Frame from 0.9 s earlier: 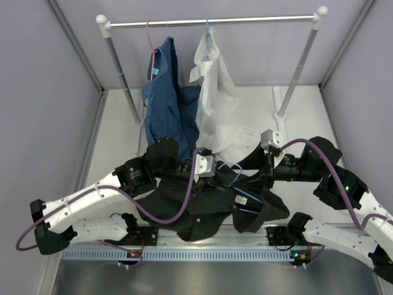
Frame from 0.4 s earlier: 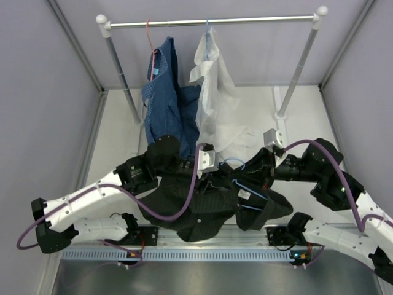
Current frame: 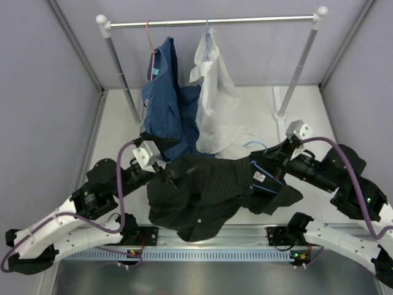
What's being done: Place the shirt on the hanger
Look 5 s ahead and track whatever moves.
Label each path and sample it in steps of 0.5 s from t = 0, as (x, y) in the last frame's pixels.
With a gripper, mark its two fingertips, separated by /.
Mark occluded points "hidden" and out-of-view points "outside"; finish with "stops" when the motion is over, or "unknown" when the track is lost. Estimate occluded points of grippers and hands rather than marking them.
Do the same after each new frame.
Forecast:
black pinstriped shirt: (216, 191) (236, 188) (234, 184) (233, 182) (229, 189) (228, 190) (229, 190) (232, 190) (230, 195) stops
light blue hanger: (264, 173) (283, 164) (276, 158) (276, 155) (269, 162) (266, 163) (265, 161) (263, 162) (258, 172) (256, 180) (255, 183)
robot's left gripper: (183, 141)/(199, 165) (193, 163)/(194, 164) (176, 151)/(176, 151) (175, 139)/(196, 152) (240, 133)/(248, 160) (247, 156)/(245, 174) (246, 162)/(245, 172) (242, 163)/(242, 164) (238, 168)/(238, 169) (236, 174)/(236, 175) (235, 177)/(235, 178)
robot's right gripper: (250, 154)/(250, 153) (272, 145)/(272, 145) (282, 142)/(282, 142) (281, 139)/(281, 138) (268, 150)/(268, 150) (263, 151)/(263, 151) (267, 146)/(267, 145) (262, 144)/(263, 144) (257, 159)/(267, 146) (279, 194)/(284, 177) (264, 194)/(267, 185)

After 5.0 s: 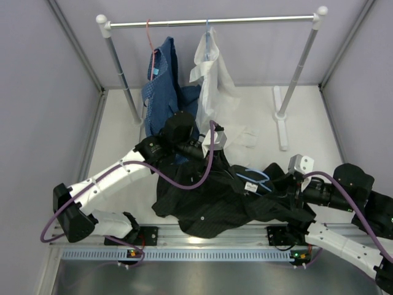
black pinstriped shirt: (228, 197) (234, 194) (268, 177) (291, 163) (269, 163) (265, 142) (261, 126) (258, 125) (258, 122) stops
light blue hanger: (255, 183) (266, 176) (317, 152) (339, 125) (290, 99) (289, 67) (282, 52) (271, 53) stops
robot's left gripper: (235, 177)/(235, 178) (237, 157)/(233, 182) (165, 113)/(186, 130) (153, 135)/(176, 145) (152, 141)/(175, 151) (140, 139)/(165, 144) (127, 150)/(151, 153) (124, 152)/(148, 154) (117, 152)/(141, 151) (106, 154)/(130, 147) (98, 158)/(122, 149)
robot's right gripper: (264, 194)/(267, 185) (271, 186)/(272, 185) (335, 159)/(336, 159) (319, 138)/(320, 137) (294, 112)/(295, 112) (293, 75)/(293, 75) (283, 60)/(284, 60) (269, 65)/(270, 65) (262, 65)/(275, 67) (278, 93)/(305, 95) (305, 141)/(335, 145)

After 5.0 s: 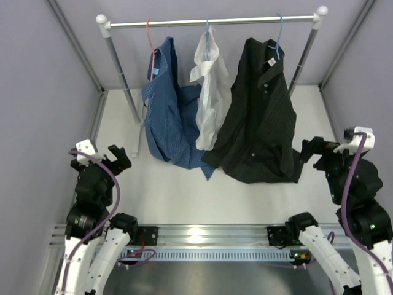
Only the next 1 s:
robot's left gripper: (98, 157)/(122, 148) (102, 159)/(126, 152) (107, 158)/(131, 153)
robot's right gripper: (304, 139)/(334, 143) (308, 153)/(339, 157) (308, 154)/(339, 157)

